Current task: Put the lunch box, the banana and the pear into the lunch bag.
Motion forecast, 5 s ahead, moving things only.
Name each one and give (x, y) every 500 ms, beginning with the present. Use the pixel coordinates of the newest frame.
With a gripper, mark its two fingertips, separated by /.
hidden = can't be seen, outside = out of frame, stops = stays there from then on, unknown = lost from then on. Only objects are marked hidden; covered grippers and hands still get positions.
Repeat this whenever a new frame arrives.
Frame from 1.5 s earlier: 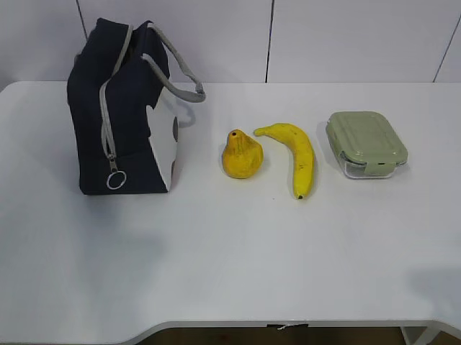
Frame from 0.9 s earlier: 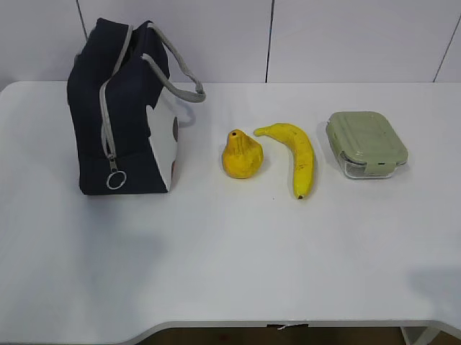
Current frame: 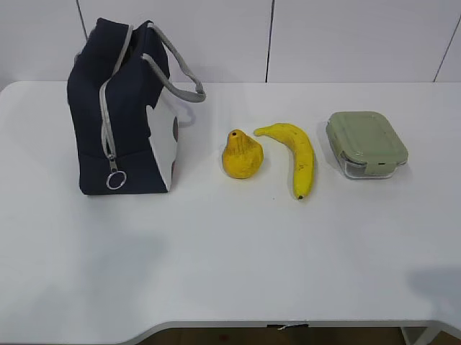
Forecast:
robot's right gripper: outside outside outside outside outside outside (410, 58)/(441, 64) (420, 73)/(447, 80) (423, 108)/(438, 120) (415, 107)/(426, 118) (414, 120)/(427, 129)

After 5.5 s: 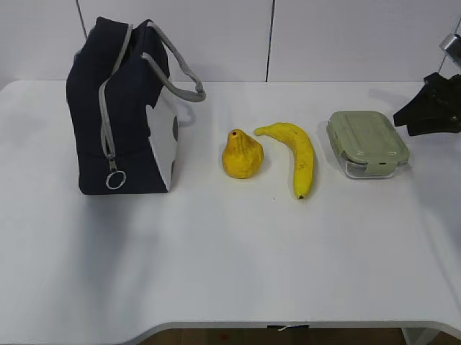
robot's right gripper: (397, 123)/(410, 131) (394, 121)/(410, 131) (391, 113)/(407, 126) (397, 113)/(413, 125) (392, 120)/(407, 133) (391, 118)/(406, 131) (390, 115)/(404, 128) (390, 114)/(404, 127) (391, 126)/(406, 138) (382, 131)/(396, 143) (376, 132)/(390, 145)

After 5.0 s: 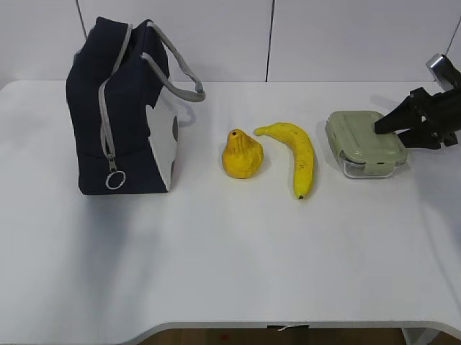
robot's right gripper: (376, 132)/(390, 145) (377, 132)/(389, 143) (377, 132)/(388, 142) (377, 131)/(388, 142) (377, 132)/(388, 142) (377, 131)/(387, 141) (374, 127)/(385, 138) (373, 123)/(383, 134) stops

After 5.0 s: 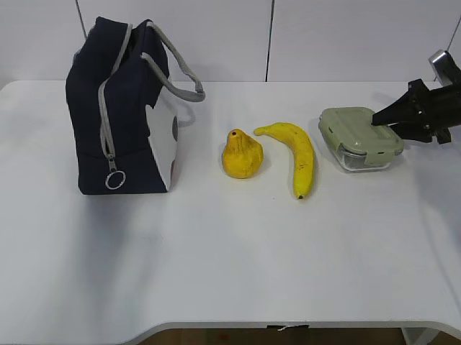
navy lunch bag: (122, 115) (122, 115) (122, 115) (122, 115) (122, 115) (122, 115) (122, 115) (125, 111) (130, 104) (134, 96) (138, 89)
green-lidded lunch box: (361, 139) (362, 139) (364, 138) (367, 118) (372, 100) (375, 90) (378, 80) (379, 72) (379, 67) (372, 55) (347, 29)
robot's left gripper: outside outside outside outside outside (36, 10)/outside (85, 36)/(101, 26) (105, 61)/(122, 53) (118, 49)/(118, 49) (117, 31)/(118, 31) (128, 20)/(128, 20)
robot's right gripper: (373, 122)/(383, 134) (370, 122)/(380, 134) (372, 122)/(382, 133) (372, 110)/(382, 122) (382, 68)/(391, 81) (386, 54)/(395, 67) (386, 54)/(395, 67) (386, 54)/(395, 67) (386, 53)/(395, 67) (391, 27)/(399, 44) (360, 4)/(371, 21)

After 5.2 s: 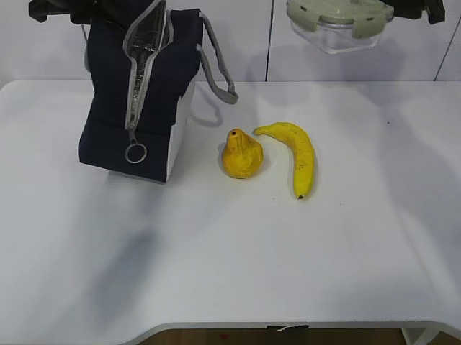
navy lunch bag: (140, 86) (143, 95) (151, 99) (155, 96) (159, 91) (163, 87) (173, 104) (159, 99) (149, 99) (138, 99) (132, 99)
green-lidded lunch box: (339, 20) (287, 3) (244, 17) (218, 36) (202, 50) (186, 65) (184, 119) (163, 121) (151, 122) hidden hidden
robot's left gripper: (129, 24)/(129, 24) (137, 33)/(138, 33) (150, 36)/(151, 36) (148, 29)/(148, 29) (160, 26)/(161, 26) (170, 13)/(170, 12) (170, 10)/(170, 9) (137, 9)/(137, 9) (125, 13)/(125, 13) (112, 31)/(112, 31) (111, 32)/(111, 32)
robot's right gripper: outside/(354, 9) outside outside (224, 11)/(244, 27) (200, 29)/(221, 41) (163, 40)/(185, 51) (145, 39)/(164, 52) (135, 41)/(155, 54) (196, 17)/(215, 29) (253, 29)/(276, 37) (267, 51)/(295, 56)

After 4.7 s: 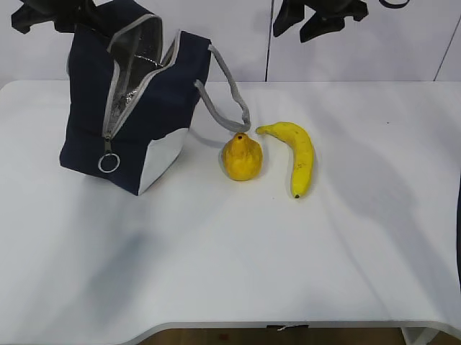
yellow banana: (297, 150) (297, 150) (297, 150) (297, 150) (297, 150) (297, 150) (297, 150) (297, 147) (297, 143) (300, 108) (260, 31)
robot's right gripper: (266, 35)/(291, 40) (273, 59)/(302, 63) (292, 86)/(323, 88) (301, 123)/(333, 123) (295, 142)/(325, 143) (280, 143)/(309, 144) (281, 140)/(310, 140) (281, 152)/(307, 152) (285, 153)/(302, 154) (288, 106)/(306, 106) (244, 20)/(262, 28)

